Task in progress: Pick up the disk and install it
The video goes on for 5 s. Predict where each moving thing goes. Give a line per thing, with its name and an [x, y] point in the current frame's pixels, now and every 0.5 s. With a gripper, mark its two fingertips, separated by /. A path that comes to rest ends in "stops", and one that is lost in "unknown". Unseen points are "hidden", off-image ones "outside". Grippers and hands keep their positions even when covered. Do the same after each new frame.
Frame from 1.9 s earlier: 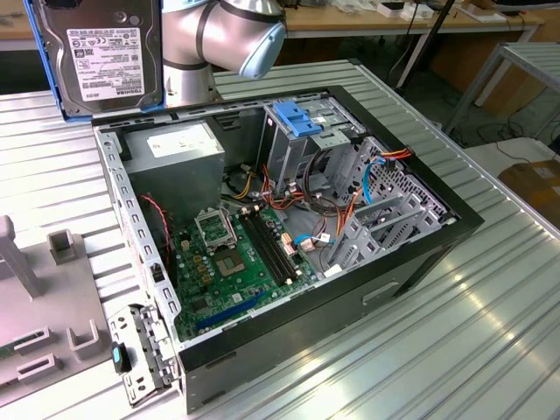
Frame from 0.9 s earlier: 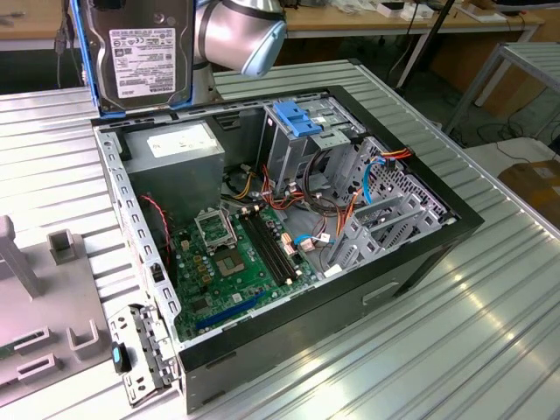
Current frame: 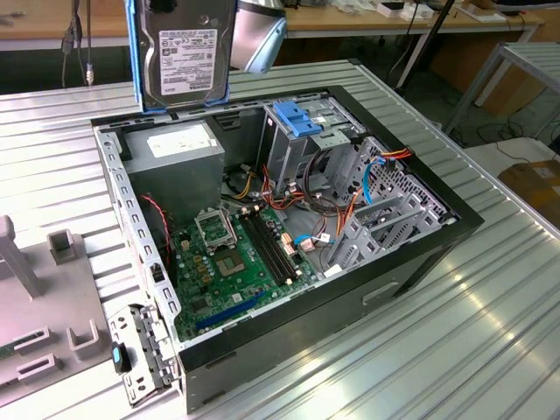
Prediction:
hard drive in blue caddy: [185, 42] [214, 43] [225, 43] [225, 43] [225, 43] [228, 47] [235, 54] [241, 61] [247, 68] [258, 77] [277, 82]
gripper: outside/[166, 11] outside/[198, 13] [198, 1]/[208, 14] [198, 2]/[208, 14] [198, 2]/[208, 14] [201, 5]/[211, 18] [205, 10]/[216, 23] [213, 18]/[224, 32] [221, 28]/[233, 42] [233, 39]/[246, 55] [252, 43]/[265, 59]

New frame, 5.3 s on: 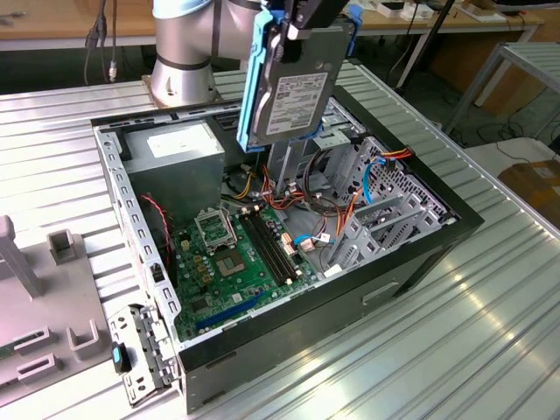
hard drive in blue caddy: [295, 82] [321, 88] [335, 100] [347, 112] [360, 125] [369, 133] [378, 138] [390, 142] [402, 146] [410, 150] [410, 154]
gripper: [274, 44]/[288, 59] [301, 48]/[315, 63] [320, 63]/[336, 79] [334, 75]/[350, 92] [352, 91]/[369, 108] [361, 96]/[378, 114] [368, 103]/[386, 121] [379, 109]/[397, 126] [397, 115]/[414, 132] [409, 118]/[425, 134] [410, 127]/[426, 144]

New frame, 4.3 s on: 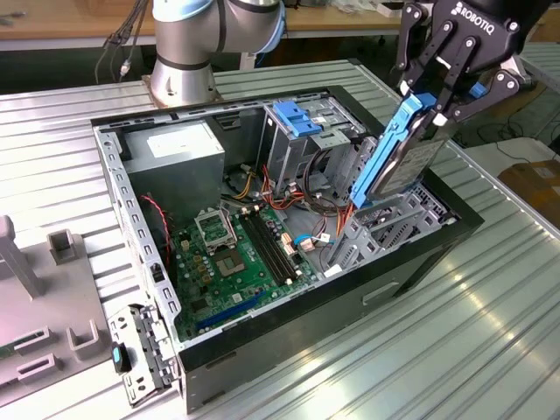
hard drive in blue caddy: [409, 148] [410, 152] [410, 157] [411, 161] [411, 165] [411, 167] [410, 169] [410, 171] stops
gripper: [406, 117]/[423, 133] [410, 126]/[426, 142] [411, 130]/[426, 147] [411, 135]/[426, 151] [410, 138]/[425, 155] [409, 140]/[424, 157] [407, 143]/[422, 159] [406, 145]/[421, 162] [406, 146]/[421, 162] [404, 148]/[420, 164] [403, 150]/[418, 166]

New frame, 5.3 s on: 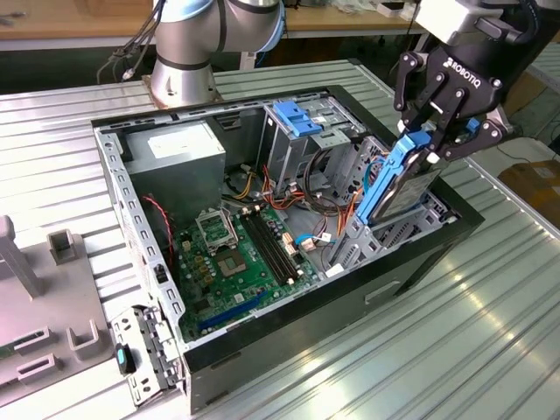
hard drive in blue caddy: [408, 174] [398, 190] [388, 207] [378, 223] [374, 229] stops
gripper: [403, 150]/[418, 166] [403, 148]/[418, 164] [403, 149]/[418, 165] [403, 148]/[418, 165] [403, 154]/[414, 166] [406, 166]/[406, 167] [406, 170]/[406, 170] [408, 173]/[408, 173] [408, 179]/[408, 179] stops

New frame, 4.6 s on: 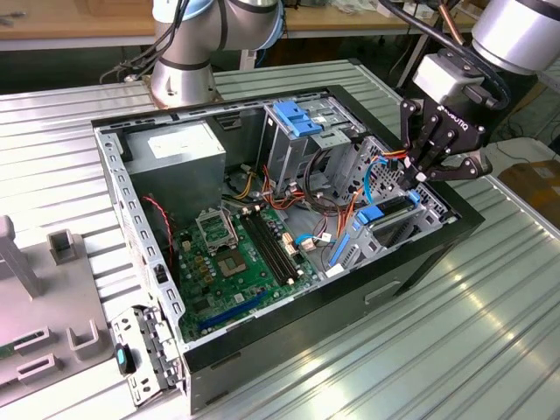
gripper: [408, 182]/[408, 183] [408, 182]/[408, 183] [409, 182]/[410, 182] [422, 174]/[422, 174] [418, 164]/[419, 165] [410, 152]/[423, 164] [409, 154]/[423, 165] [408, 150]/[423, 161] [410, 143]/[424, 153] stops

